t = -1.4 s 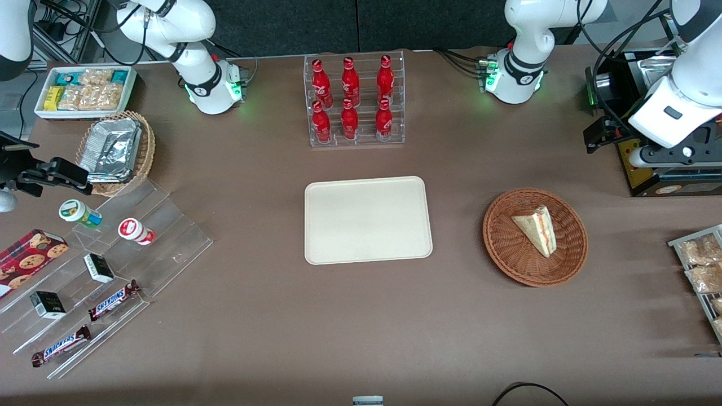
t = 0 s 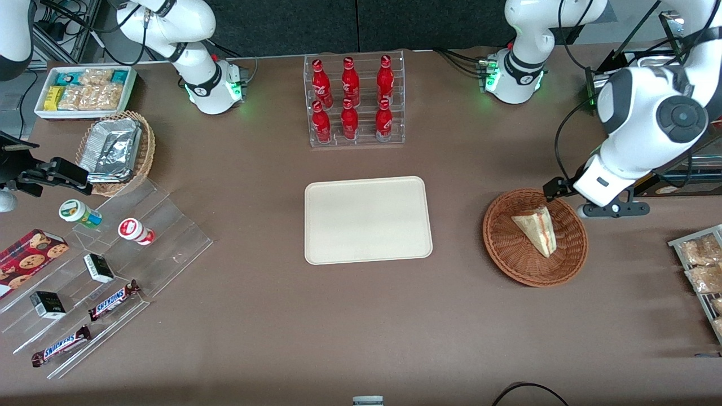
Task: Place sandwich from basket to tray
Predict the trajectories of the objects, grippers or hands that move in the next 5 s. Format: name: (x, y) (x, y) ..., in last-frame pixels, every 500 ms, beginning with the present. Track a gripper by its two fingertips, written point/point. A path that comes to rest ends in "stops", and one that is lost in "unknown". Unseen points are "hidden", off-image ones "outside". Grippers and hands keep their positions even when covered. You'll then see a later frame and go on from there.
triangular sandwich: (537, 229) (537, 229) (537, 229) (537, 229) (541, 231) (524, 225) (463, 214) (404, 209) (380, 217) (373, 220) (371, 218)
gripper: (549, 199)/(585, 198) (538, 219)/(568, 208) (532, 229)/(558, 214) (529, 230)/(549, 216) (537, 226)/(545, 221) (527, 215)/(532, 213) (453, 194)/(459, 193) (398, 194)/(404, 194) (373, 203)/(379, 203) (371, 211)/(377, 210) (369, 209)/(375, 208)

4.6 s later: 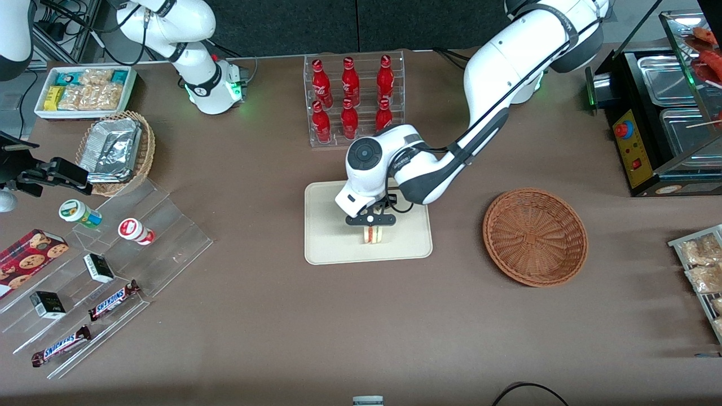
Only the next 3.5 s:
gripper: (371, 210)/(376, 210) (366, 208)/(377, 208) (355, 214)/(384, 213) (375, 224)/(408, 222) (431, 244)/(467, 243) (483, 247)/(522, 247) (504, 246)/(543, 246) (549, 200)/(592, 202)

